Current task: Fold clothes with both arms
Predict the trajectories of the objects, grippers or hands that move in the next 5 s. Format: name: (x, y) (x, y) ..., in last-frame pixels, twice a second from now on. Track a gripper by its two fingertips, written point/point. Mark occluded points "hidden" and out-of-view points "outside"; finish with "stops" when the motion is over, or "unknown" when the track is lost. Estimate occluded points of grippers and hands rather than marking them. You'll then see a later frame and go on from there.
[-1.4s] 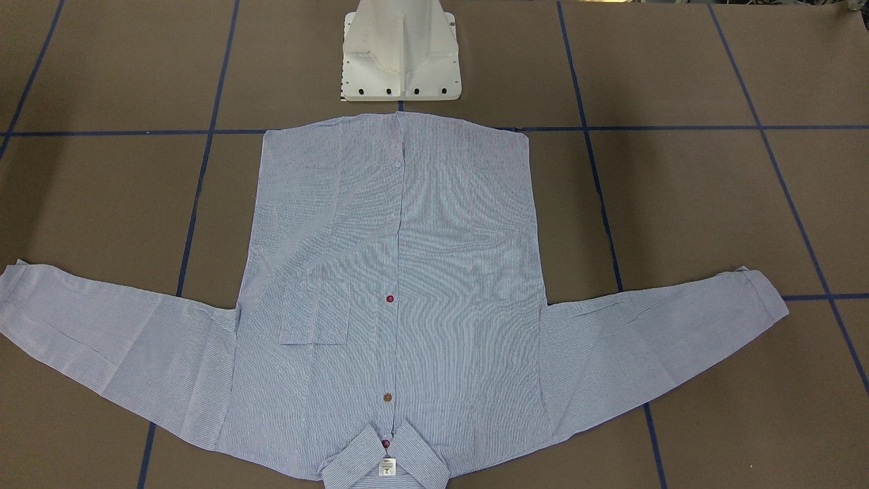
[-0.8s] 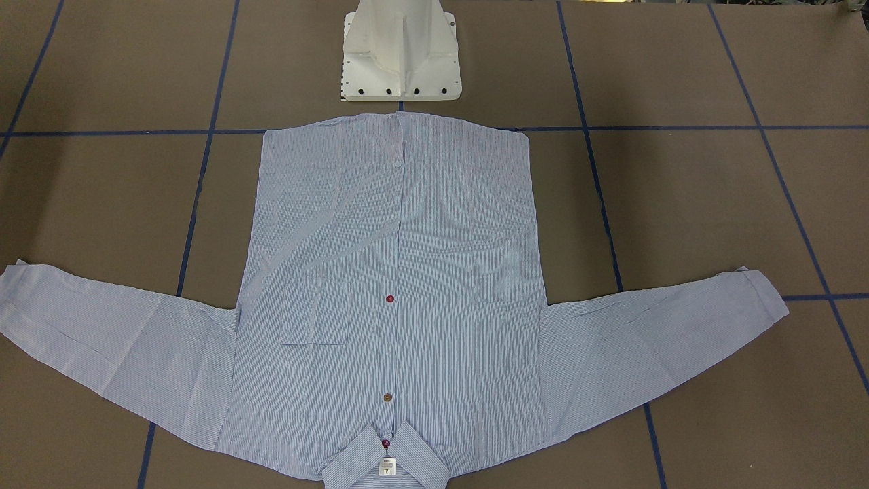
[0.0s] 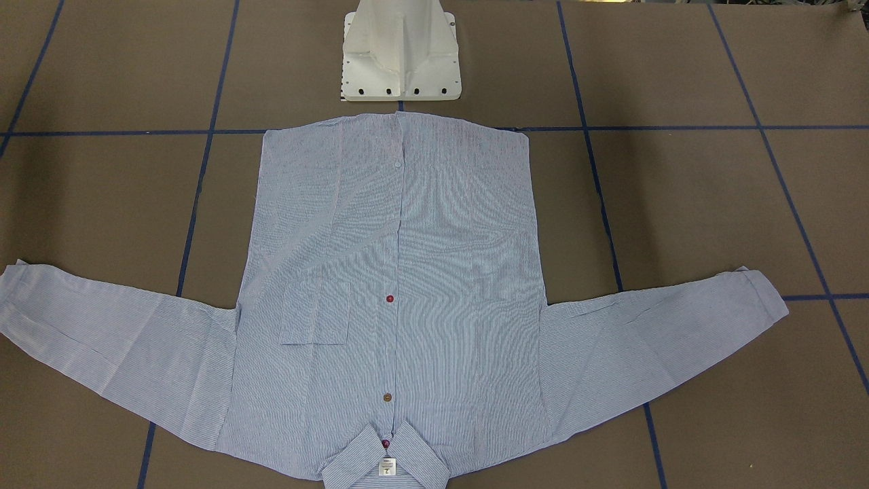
robot's right gripper: outside outside outside outside outside (25, 267)/outside (25, 270)/outside (25, 271)/outside (26, 272)/(3, 272) (19, 273)/(19, 273) (61, 278)/(60, 278)

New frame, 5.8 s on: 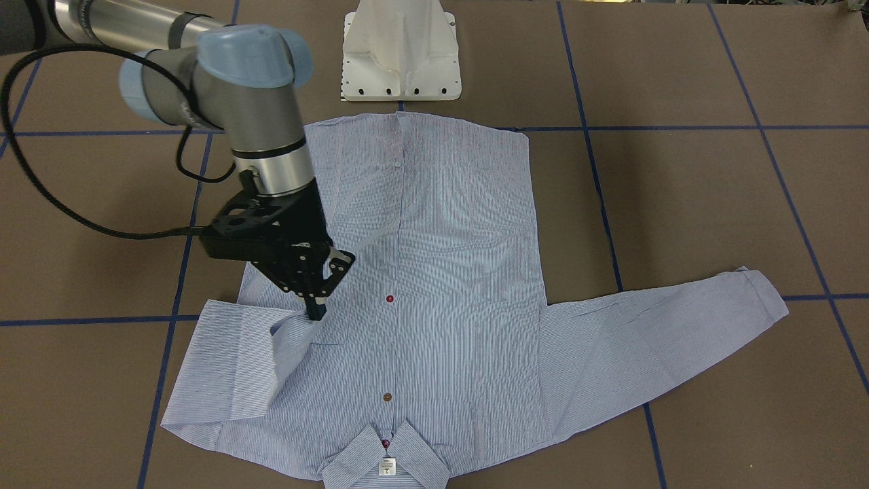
robot's left gripper: outside outside outside outside outside outside outside/(823, 266) (801, 284)/(760, 278) (766, 282)/(731, 278) (766, 282)/(732, 278) (754, 285)/(740, 283)
robot's right gripper: (319, 317)/(318, 317) (430, 330)/(429, 330) (457, 325)/(457, 325) (483, 314)/(482, 314) (533, 303)/(501, 299) (512, 282)/(448, 278) (344, 234)/(276, 239) (236, 211)/(165, 219) (200, 201)/(127, 211) stops

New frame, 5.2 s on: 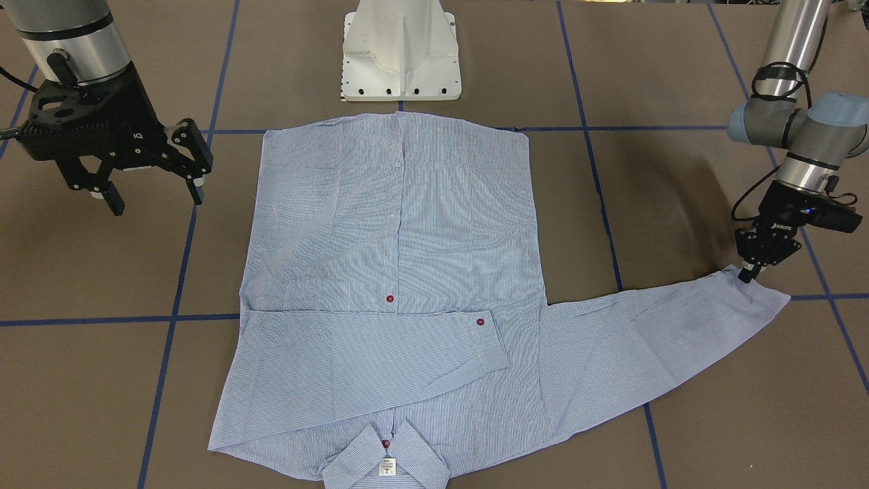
light blue striped shirt: (430, 310) (424, 310) (418, 310) (406, 307) (395, 304) stops
robot's left gripper: (745, 284)/(744, 284) (732, 286)/(732, 285) (637, 302)/(636, 302) (492, 293)/(491, 293) (419, 294)/(418, 294) (374, 288)/(373, 288) (352, 267)/(351, 267) (326, 253)/(324, 253) (349, 235)/(298, 227) (439, 184)/(386, 166) (541, 168)/(493, 152)
robot's right gripper: (198, 202)/(126, 212) (199, 203)/(126, 212) (199, 203)/(126, 213) (198, 204)/(125, 213) (197, 204)/(125, 213) (198, 204)/(125, 213) (197, 204)/(125, 213) (198, 204)/(126, 213) (220, 201)/(151, 208) (318, 171)/(262, 175) (344, 115)/(295, 116)

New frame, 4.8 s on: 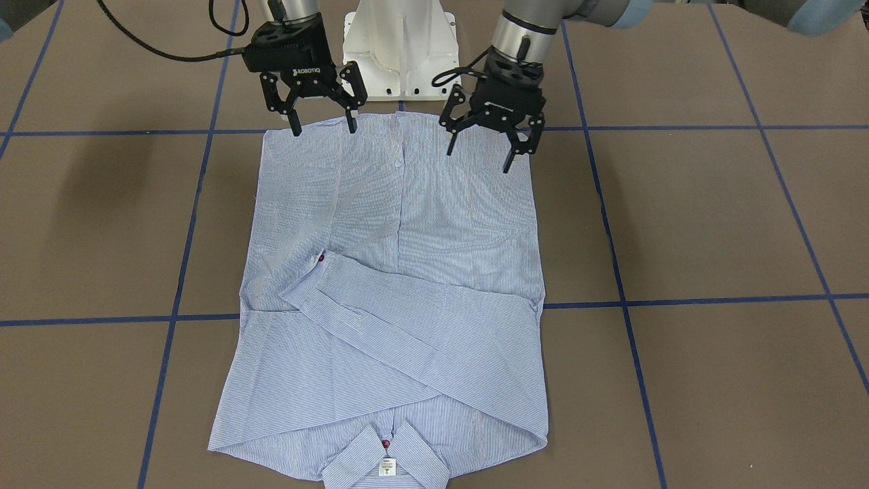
robot's left gripper: (503, 172)/(452, 155) (582, 164)/(537, 150) (570, 155)/(530, 147) (551, 146)/(518, 142) (532, 144)/(508, 141) stops
robot's right gripper: (351, 132)/(300, 135) (329, 105)/(281, 108) (302, 111)/(257, 115) stops

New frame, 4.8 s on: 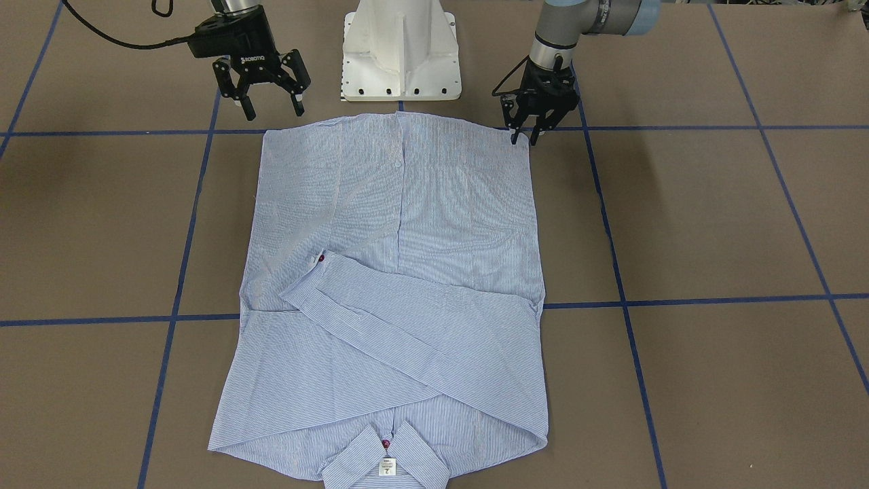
robot's left gripper: (531, 145)/(513, 144) (522, 143)/(518, 143) (518, 142)/(518, 142) stops
robot's right gripper: (300, 116)/(255, 120) (299, 117)/(254, 121) (296, 120)/(252, 124) (278, 134)/(238, 140) (274, 139)/(244, 141) (273, 135)/(252, 136) (275, 131)/(256, 131) (278, 131)/(259, 130) stops

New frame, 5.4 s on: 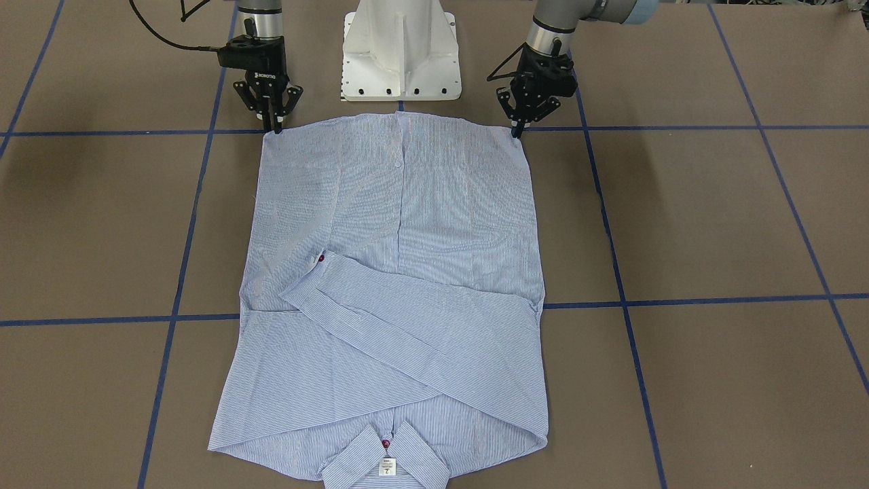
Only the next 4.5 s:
light blue striped shirt: (391, 302) (391, 302) (391, 302) (391, 302) (391, 301) (394, 288) (408, 226) (417, 206) (419, 231) (421, 250)
robot's left gripper: (515, 138)/(515, 138) (515, 138)/(515, 138) (515, 138)/(514, 138) (514, 137)/(514, 137) (513, 134)/(512, 134) (509, 100)/(509, 100) (517, 15)/(516, 15) (538, 22)/(537, 21) (544, 133)/(543, 132) (585, 228)/(584, 228)
robot's right gripper: (278, 134)/(269, 132) (274, 136)/(265, 135) (272, 136)/(262, 135) (270, 136)/(265, 135) (268, 135)/(268, 135) (279, 119)/(279, 119) (274, 50)/(273, 50) (270, 36)/(270, 36) (275, 83)/(275, 83) (265, 194)/(265, 194)

